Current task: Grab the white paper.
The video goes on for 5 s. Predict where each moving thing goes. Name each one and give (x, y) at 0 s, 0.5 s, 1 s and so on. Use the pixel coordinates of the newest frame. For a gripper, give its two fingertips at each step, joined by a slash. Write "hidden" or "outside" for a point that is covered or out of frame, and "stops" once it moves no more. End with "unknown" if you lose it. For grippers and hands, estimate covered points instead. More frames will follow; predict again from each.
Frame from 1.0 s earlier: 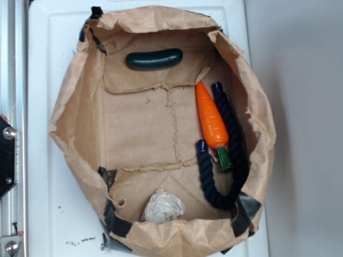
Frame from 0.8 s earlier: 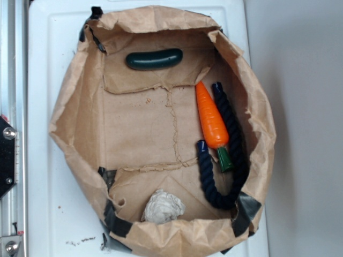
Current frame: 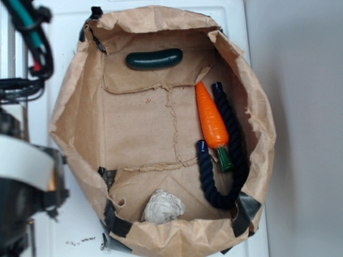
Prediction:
crumpled white paper: (163, 208) (163, 208) (163, 208) (163, 208) (162, 210) (158, 209) (157, 209) (155, 209) (147, 210) (143, 208) (147, 212)
robot gripper: outside (105, 137)/(138, 179) (121, 127)/(154, 166) (138, 150)/(170, 186) (146, 188)/(174, 223) (142, 185)/(169, 219) (141, 186)/(169, 220) (140, 189)/(167, 221) (132, 193)/(154, 224) (130, 193)/(150, 222) (135, 199)/(152, 220)

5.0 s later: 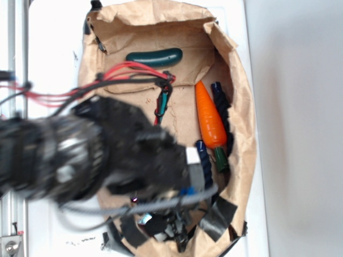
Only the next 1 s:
robot gripper: (135, 199)/(152, 220) (135, 184)/(154, 208) (133, 147)/(152, 171)

